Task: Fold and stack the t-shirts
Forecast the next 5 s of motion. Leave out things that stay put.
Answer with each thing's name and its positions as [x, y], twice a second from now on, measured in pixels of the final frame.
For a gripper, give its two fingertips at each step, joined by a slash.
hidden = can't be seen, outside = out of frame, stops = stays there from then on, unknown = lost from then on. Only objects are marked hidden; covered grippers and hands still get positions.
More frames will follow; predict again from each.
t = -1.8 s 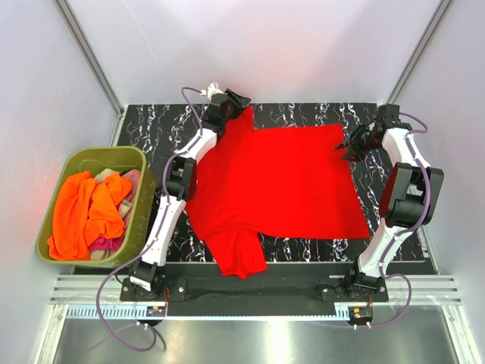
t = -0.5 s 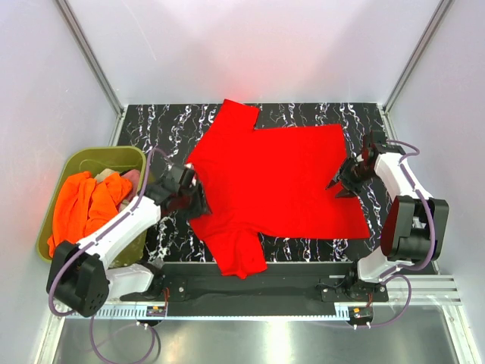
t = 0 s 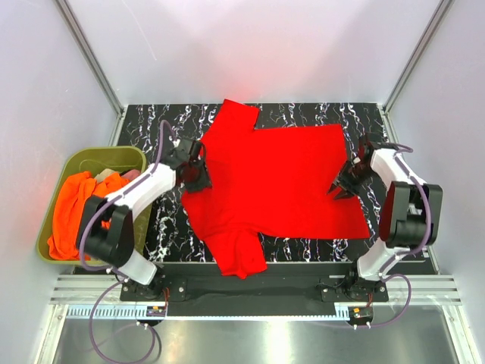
left gripper: [211, 187]/[191, 192] [208, 147]/[190, 153] [210, 151]/[195, 157] [211, 154]/[198, 159] [209, 167]/[193, 173] [207, 208]/[188, 214] [209, 232]/[192, 236] [209, 230]/[193, 235] [208, 229]/[195, 235] [208, 228]/[200, 233] [206, 229]/[202, 232]
right gripper: [327, 193]/[334, 199] [329, 146]/[337, 153] [326, 154]/[334, 160] [323, 159]/[331, 164] [325, 158]/[336, 166] [328, 174]/[344, 186] [332, 190]/[347, 202] [347, 200]/[358, 214] [358, 211]/[367, 224] [353, 221]/[362, 230] [352, 226]/[358, 230]

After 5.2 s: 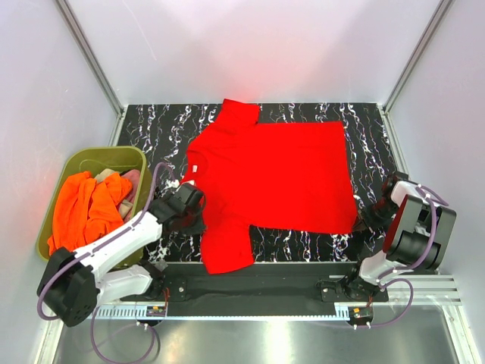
red t-shirt: [264, 180] [264, 180] [266, 169] [265, 163] stops
left gripper: [205, 229]/[202, 232] [206, 222]/[203, 225] [211, 188]/[208, 190] [212, 172]/[209, 175] [209, 167]/[206, 170] [206, 165]/[203, 168] [205, 164]/[202, 167] [208, 160]/[196, 165] [198, 174]/[183, 178] [207, 191]/[189, 195] [203, 205]/[187, 210]
right gripper: [354, 226]/[356, 229] [357, 221]/[358, 224] [356, 202]/[358, 205] [354, 189]/[355, 192] [352, 182]/[353, 185] [350, 177]/[351, 180] [347, 177]/[350, 180] [348, 174]/[354, 178] [315, 155]/[327, 165] [304, 173]/[318, 182] [250, 192]/[266, 200]

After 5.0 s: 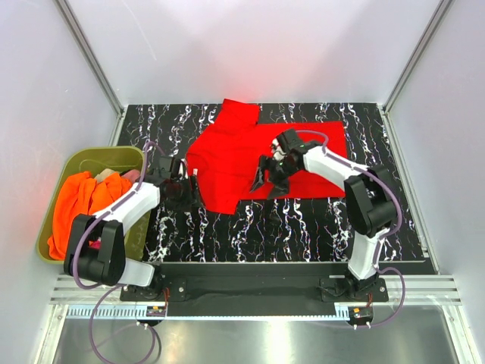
left gripper: [203, 206]/[187, 210] [206, 203]/[190, 207] [205, 202]/[193, 207] [200, 205]/[198, 208] [205, 177]/[202, 180] [211, 161]/[208, 163] [216, 156]/[212, 157] [216, 154]/[211, 157] [209, 158]/[200, 162] [202, 162]/[189, 167] [200, 180]/[187, 184]
right gripper: [251, 191]/[268, 199] [231, 207]/[243, 213] [227, 210]/[234, 215] [230, 210]/[233, 212] [236, 180]/[238, 181] [242, 160]/[244, 161] [246, 155]/[249, 156] [249, 154]/[253, 156] [259, 154]/[267, 158] [268, 153]/[280, 160] [274, 170]/[282, 175]

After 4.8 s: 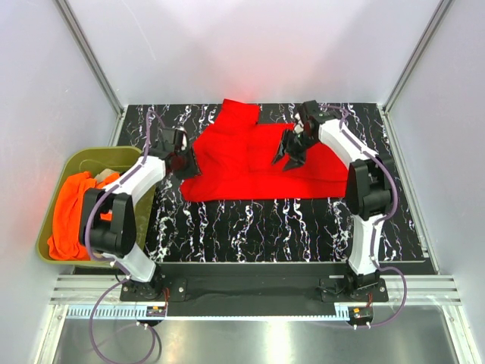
red t-shirt: [266, 158] [266, 158] [266, 158] [266, 158] [268, 160] [270, 168] [270, 174] stops
left gripper: [201, 174]/[186, 179] [199, 185]/[188, 189] [199, 184]/[187, 187] [198, 186]/[187, 189] [197, 189]/[187, 191] [193, 201]/[182, 203] [192, 205]/[179, 208] [196, 204]/[183, 207] [197, 206]/[185, 209] [203, 198]/[188, 202] [212, 192]/[197, 196]
right gripper: [272, 164]/[283, 171] [279, 175]/[284, 178] [288, 165]/[296, 168] [310, 172]/[317, 176] [331, 188]/[337, 193] [338, 199]/[345, 204] [323, 198]/[334, 206] [310, 200]/[321, 207] [310, 199]/[322, 206] [288, 169]/[302, 178] [253, 156]/[262, 161]

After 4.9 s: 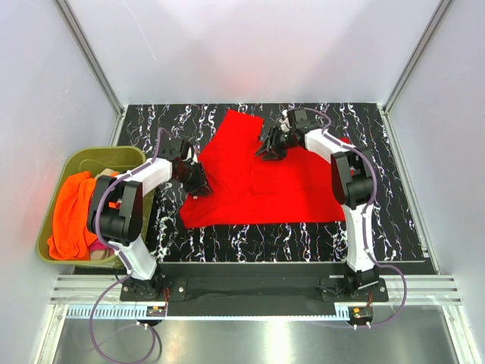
left gripper: [213, 193]/[198, 196] [208, 191]/[195, 196] [207, 196]/[196, 199] [207, 199]/[196, 201] [207, 199]/[196, 201] [206, 197]/[195, 199] [209, 170]/[193, 175] [213, 160]/[198, 165] [216, 159]/[202, 163] [216, 157]/[206, 160] [215, 154]/[211, 157]
right gripper: [255, 155]/[263, 160] [246, 162]/[252, 167] [248, 161]/[253, 164] [250, 159]/[253, 162] [251, 159]/[255, 161] [253, 159]/[256, 161] [252, 159]/[256, 162] stops

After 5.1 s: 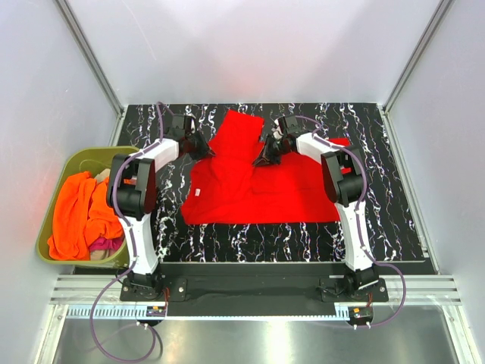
left gripper: [215, 154]/[211, 156] [214, 154]/[208, 157] [208, 152]/[194, 159] [204, 167]/[189, 174] [203, 152]/[189, 158] [209, 143]/[195, 149] [212, 135]/[199, 144] [216, 139]/[204, 145] [214, 140]/[209, 144] stops
right gripper: [252, 163]/[255, 165] [252, 161]/[255, 163] [251, 156]/[257, 160] [263, 156]/[272, 161] [295, 150]/[304, 158] [326, 132]/[342, 145] [332, 127]/[346, 140] [337, 131]/[349, 140] [339, 131]/[350, 140] [340, 132]/[350, 141] [339, 135]/[349, 142]

